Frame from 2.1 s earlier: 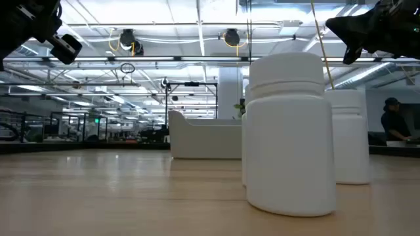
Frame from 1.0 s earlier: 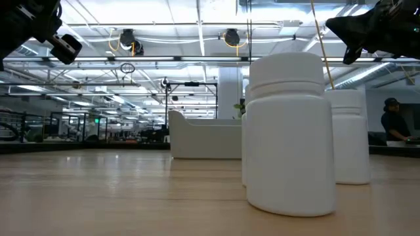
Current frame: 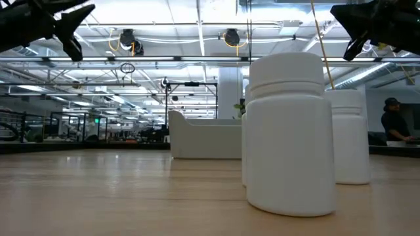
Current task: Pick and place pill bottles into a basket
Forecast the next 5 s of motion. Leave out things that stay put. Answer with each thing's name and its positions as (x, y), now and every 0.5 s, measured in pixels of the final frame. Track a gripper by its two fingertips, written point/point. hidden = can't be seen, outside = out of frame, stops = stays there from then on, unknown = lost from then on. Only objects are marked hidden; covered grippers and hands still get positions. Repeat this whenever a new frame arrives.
robot's left gripper: (95, 6)/outside (103, 26)/(100, 20) (105, 36)/(103, 30) (107, 39)/(105, 33) (107, 40)/(105, 34) (107, 43)/(106, 37) stops
robot's right gripper: (325, 19)/(325, 19) (319, 37)/(319, 37) (317, 1)/(314, 7) outside/(265, 7) outside/(252, 11) (277, 35)/(259, 60) (278, 74)/(260, 92) (281, 105)/(262, 116) (281, 103)/(265, 117) (280, 108)/(270, 115) (272, 103)/(263, 110)

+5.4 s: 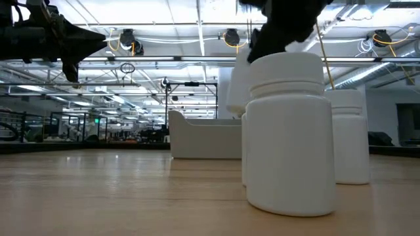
white pill bottle: (245, 81) (244, 47) (243, 13) (243, 34) (243, 69) (242, 92) (242, 120) hidden hidden hidden (241, 138)
robot's right gripper: (254, 55)/(249, 66) (248, 2)/(246, 12) outside (243, 20)/(245, 26) (242, 59)/(245, 64) (239, 82)/(242, 86) (240, 108)/(244, 111) (237, 123)/(241, 125) (237, 128)/(241, 130) (236, 130)/(241, 132) (232, 105)/(239, 110)

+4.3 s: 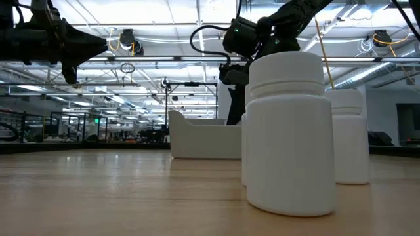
robot's left gripper: (108, 48)/(107, 43) (108, 49)/(107, 43) (108, 50)/(107, 45) (108, 50)/(107, 45) (105, 33)/(102, 26) (123, 15)/outside (160, 11)/outside (208, 26)/outside (241, 59)/(227, 38) (257, 57)/(244, 39) (258, 83)/(246, 72)
robot's right gripper: (235, 129)/(239, 131) (235, 123)/(241, 126) (233, 73)/(238, 83) (252, 17)/(246, 41) (279, 18)/(271, 40) (271, 39)/(266, 58) outside/(279, 19) outside/(282, 8) outside/(285, 1) outside/(285, 2) outside/(285, 5)

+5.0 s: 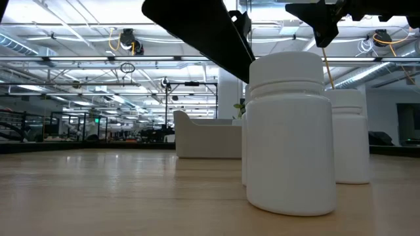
white pill bottle: (269, 134) (269, 134) (272, 134) (270, 134) (263, 121) (249, 90) (234, 59) (227, 59) (221, 67) (215, 77) (210, 98)
white pill bottle: (290, 135) (290, 135) (306, 134) stops
robot's left gripper: (258, 83)/(246, 72) (264, 99)/(251, 90) (276, 116)/(267, 111) (280, 115)/(272, 108) (279, 116)/(274, 111) (269, 107)/(264, 101) (248, 59)/(245, 51) (225, 23)/(225, 14) (221, 45)/(224, 38) (219, 73)/(222, 68) (216, 93)/(219, 87)

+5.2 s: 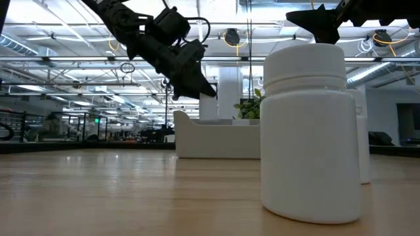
white pill bottle: (208, 107) (209, 134) hidden hidden hidden hidden hidden hidden hidden hidden hidden
robot's left gripper: (213, 99)/(216, 94) (216, 122)/(219, 118) (216, 125)/(218, 122) (206, 97)/(207, 93) (197, 73)/(196, 67) (204, 74)/(201, 68) outside outside outside stops
robot's right gripper: outside/(286, 13) outside/(286, 13) outside/(286, 15) outside/(286, 15) outside/(285, 20) (286, 12)/(279, 38) (249, 39)/(254, 55) (206, 70)/(216, 82) (205, 111)/(217, 119) (208, 120)/(220, 126) (211, 137)/(222, 141)

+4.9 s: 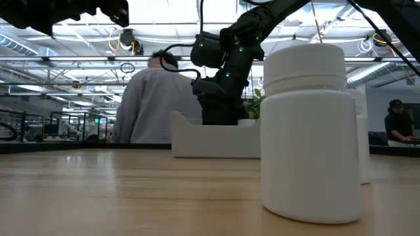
white pill bottle: (246, 138) (246, 138) (246, 138) (246, 138) (246, 138) (246, 138) (246, 138) (246, 138) (255, 138) stops
white pill bottle: hidden hidden hidden hidden hidden hidden (207, 92) (211, 117) (205, 118) (193, 69) (191, 41)
light grey plastic basket: (226, 136) (226, 136) (226, 136) (226, 136) (226, 136) (226, 136) (226, 136) (226, 136) (234, 136) stops
robot's left gripper: outside outside outside outside outside outside outside outside outside (152, 36)/(146, 23) (166, 36)/(157, 18)
robot's right gripper: (210, 137)/(222, 141) (214, 140)/(223, 143) (213, 144)/(217, 145) (204, 140)/(209, 141) (192, 111)/(198, 111) (187, 98)/(194, 98) (202, 81)/(209, 86) (204, 107)/(211, 111) (198, 104)/(205, 107) (187, 51)/(191, 58) (187, 21)/(189, 30)

